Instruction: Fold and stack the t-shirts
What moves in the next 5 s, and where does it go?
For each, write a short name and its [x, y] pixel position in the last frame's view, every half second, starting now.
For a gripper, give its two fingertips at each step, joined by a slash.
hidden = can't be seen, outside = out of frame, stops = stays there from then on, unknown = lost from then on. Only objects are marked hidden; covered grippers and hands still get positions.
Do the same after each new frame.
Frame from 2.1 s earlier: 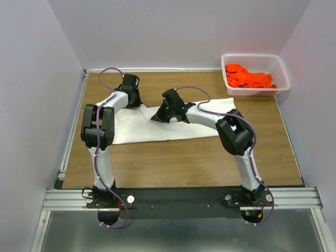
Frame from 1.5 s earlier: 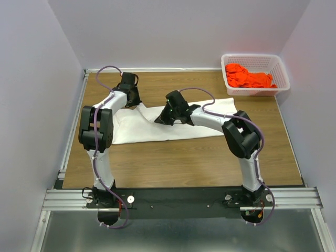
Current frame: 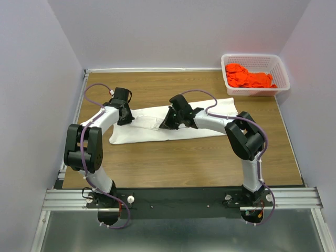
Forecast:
white t-shirt with black print: [174, 122] [174, 122] [174, 122] [174, 121] [174, 121] [179, 122] [182, 133] [184, 141] [185, 135] [190, 123] [193, 119]
robot's left gripper: [129, 122]/[129, 122] [127, 124]/[132, 122] [133, 112]/[134, 112] [131, 118]/[135, 117] [121, 121]/[129, 118] [124, 123]/[132, 120] [140, 90]/[151, 88] [129, 72]/[142, 69] [117, 104]/[132, 102] [123, 114]/[137, 112] [136, 120]/[148, 119]
robot's right gripper: [160, 127]/[160, 127] [162, 129]/[164, 130] [154, 116]/[156, 117] [169, 120]/[171, 120] [190, 119]/[196, 119] [194, 131]/[203, 131] [171, 157]/[178, 155] [168, 113]/[173, 113] [161, 108]/[165, 108] [183, 89]/[187, 91] [191, 88]/[197, 90]

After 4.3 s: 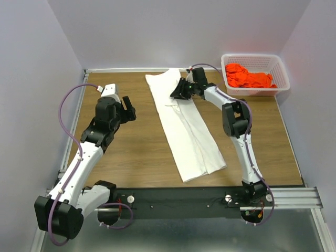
white t-shirt with black print: [186, 128] [193, 119] [193, 119] [193, 119] [193, 119] [190, 119] [185, 119] stops
robot's left gripper: [120, 111]/[134, 109] [129, 117]/[142, 115] [146, 127]/[158, 128] [162, 148]/[174, 149] [169, 153]/[182, 155] [172, 155]/[181, 156] [170, 155]/[178, 156] [168, 154]/[177, 156] [165, 155]/[175, 157] [160, 154]/[171, 155] [158, 154]/[169, 155]
robot's right gripper: [171, 97]/[175, 98] [185, 86]/[191, 90] [204, 107]/[210, 109] [215, 148]/[222, 150] [216, 145]/[220, 147] [209, 158]/[212, 160] [191, 162]/[193, 163] [198, 159]/[200, 159] [203, 160]/[206, 161] [208, 159]/[214, 161] [206, 160]/[211, 161]

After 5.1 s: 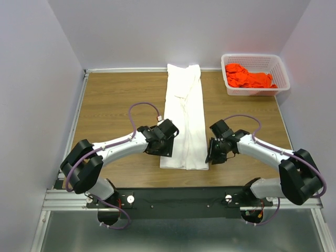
white t-shirt with black print: [185, 120] [185, 120] [185, 120] [185, 120] [185, 120] [181, 131] [178, 123] [178, 118] [177, 114] stops
robot's left gripper: [158, 154]/[169, 156] [155, 158]/[166, 159] [155, 159]/[165, 160] [158, 161]/[164, 162] [164, 163]/[164, 163] [164, 188]/[164, 188] [161, 140]/[161, 140] [158, 125]/[158, 125] [154, 119]/[155, 119] [150, 113]/[158, 112] [172, 136]/[172, 136]
robot's right gripper: [206, 161]/[212, 163] [205, 165]/[208, 166] [206, 165]/[206, 165] [206, 165]/[206, 165] [206, 165]/[206, 165] [210, 176]/[210, 176] [203, 134]/[203, 134] [203, 121]/[203, 121] [198, 115]/[198, 115] [197, 112]/[200, 112] [185, 121]/[185, 121]

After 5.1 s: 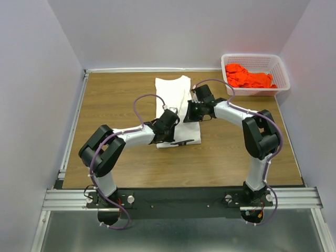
white t-shirt with black print: [177, 114] [174, 118] [173, 123] [174, 124] [174, 125] [173, 125] [174, 124] stops
robot's left gripper: [171, 138]/[172, 138] [173, 145]/[173, 145] [170, 151]/[170, 151] [172, 150]/[172, 150] [172, 152]/[172, 152] [160, 141]/[164, 141] [155, 125]/[158, 125] [155, 122]/[156, 122] [163, 126]/[167, 126] [159, 149]/[162, 149] [156, 153]/[159, 153]
robot's right gripper: [184, 121]/[184, 121] [182, 103]/[182, 103] [183, 125]/[184, 125] [173, 139]/[173, 139] [159, 123]/[160, 123] [175, 101]/[177, 102] [180, 122]/[181, 123] [187, 122]/[188, 123] [184, 133]/[185, 135] [189, 154]/[190, 156] [190, 147]/[191, 148]

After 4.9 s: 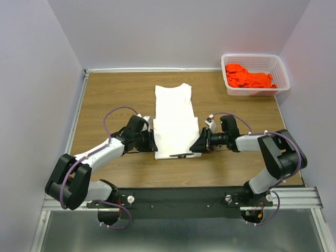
white t-shirt with black print: [176, 123] [176, 124] [177, 124] [177, 124] [177, 124] [176, 124] [176, 124] [176, 124] [174, 130] [173, 137] [170, 132]
robot's left gripper: [154, 150]/[158, 150] [153, 159]/[156, 159] [147, 148]/[159, 148] [148, 152]/[159, 152] [148, 153]/[159, 153] [148, 155]/[160, 156] [148, 158]/[157, 159] [151, 158]/[158, 159] [157, 158]/[157, 158] [159, 174]/[159, 174] [156, 155]/[156, 155]
robot's right gripper: [190, 149]/[192, 151] [191, 152]/[193, 153] [193, 140]/[200, 141] [196, 152]/[204, 152] [196, 153]/[204, 154] [195, 155]/[195, 155] [193, 155]/[193, 155] [193, 155]/[193, 155] [193, 155]/[193, 155] [196, 166]/[196, 166] [199, 144]/[199, 144]

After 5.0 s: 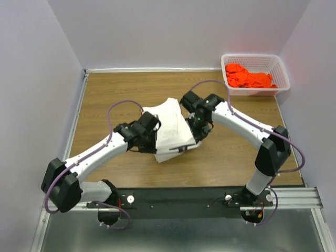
white t-shirt with black print: [170, 132] [168, 122] [173, 138] [179, 151] [180, 140] [181, 135] stops
robot's left gripper: [155, 152]/[155, 152] [150, 131]/[150, 131] [158, 161]/[158, 161] [160, 170]/[160, 170] [157, 138]/[157, 138] [158, 122]/[158, 122] [151, 119]/[161, 119] [161, 114]/[167, 114] [169, 113]/[171, 112] [160, 105]/[168, 104] [165, 140]/[168, 140]
robot's right gripper: [198, 141]/[198, 141] [192, 115]/[192, 115] [200, 156]/[200, 156] [193, 161]/[193, 161] [199, 133]/[199, 133] [198, 121]/[198, 121] [197, 117]/[203, 117] [190, 111]/[195, 112] [187, 112]/[191, 114] [193, 105]/[197, 108] [192, 140]/[194, 143]

